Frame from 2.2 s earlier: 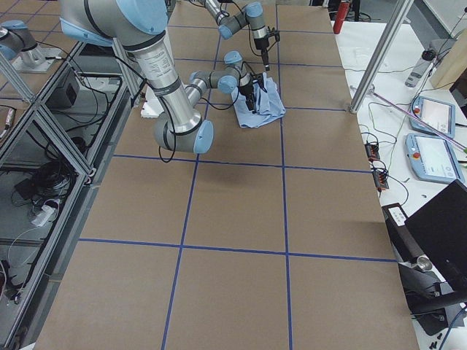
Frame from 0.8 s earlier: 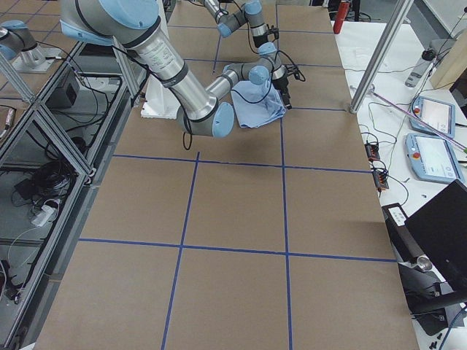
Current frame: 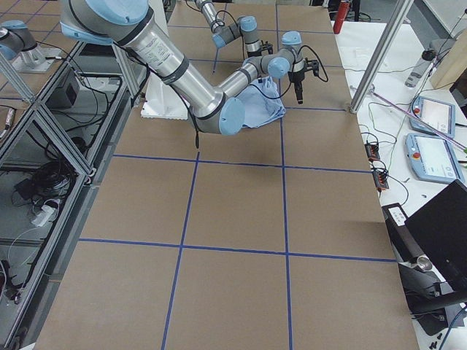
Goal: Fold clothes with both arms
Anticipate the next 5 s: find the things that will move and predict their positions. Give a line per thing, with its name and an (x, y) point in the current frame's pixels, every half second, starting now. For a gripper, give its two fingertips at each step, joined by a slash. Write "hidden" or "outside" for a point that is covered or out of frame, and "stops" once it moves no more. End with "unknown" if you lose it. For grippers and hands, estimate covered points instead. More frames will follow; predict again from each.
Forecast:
robot's left gripper: (259, 77)/(260, 84) (259, 79)/(260, 87) (267, 79)/(269, 87) (285, 70)/(288, 79) (289, 65)/(291, 73) (289, 65)/(290, 72) (289, 64)/(290, 72) (289, 64)/(290, 71) (289, 64)/(290, 71) (289, 64)/(290, 71) (286, 69)/(288, 76)
robot's right gripper: (299, 92)/(300, 104) (299, 93)/(300, 104) (299, 92)/(300, 104) (298, 93)/(299, 104) (287, 93)/(288, 104) (279, 101)/(280, 109) (281, 105)/(281, 108) (284, 108)/(284, 108) (286, 113)/(286, 113) (290, 114)/(290, 114) (298, 105)/(299, 114)

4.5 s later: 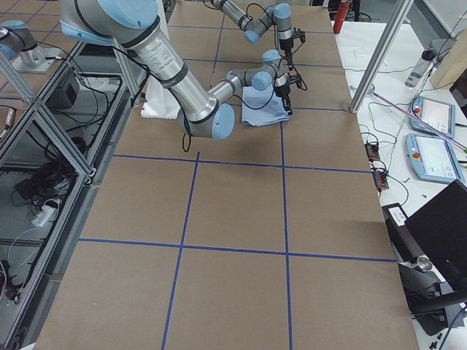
robot's left gripper: (289, 64)/(290, 71) (285, 69)/(288, 76) (282, 77)/(285, 82) (287, 81)/(289, 84) (286, 81)/(289, 85) (285, 83)/(287, 87) (286, 85)/(286, 85) (289, 82)/(289, 82) (293, 78)/(293, 80) (294, 53)/(295, 60) (296, 15)/(292, 23)
robot's right gripper: (290, 114)/(290, 114) (298, 105)/(299, 114) (299, 102)/(301, 113) (299, 102)/(301, 113) (299, 102)/(301, 113) (299, 102)/(301, 113) (299, 102)/(301, 113) (299, 102)/(301, 113) (298, 102)/(300, 113) (304, 104)/(306, 117) (310, 125)/(318, 140)

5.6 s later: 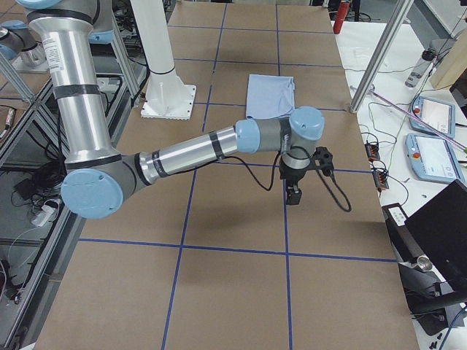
robot's right gripper: (282, 180)/(288, 203) (249, 213)/(251, 238) (248, 213)/(249, 239) (247, 214)/(248, 240) (246, 215)/(246, 241) (241, 218)/(241, 244) (241, 216)/(242, 242) (242, 216)/(242, 242) (238, 218)/(239, 244) (236, 219)/(235, 245) (239, 213)/(239, 239)

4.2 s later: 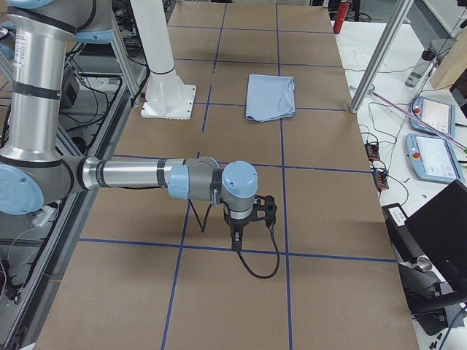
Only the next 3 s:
robot's right gripper: (236, 219)/(236, 245) (237, 215)/(237, 241) (239, 212)/(240, 237) (239, 206)/(240, 232) stops

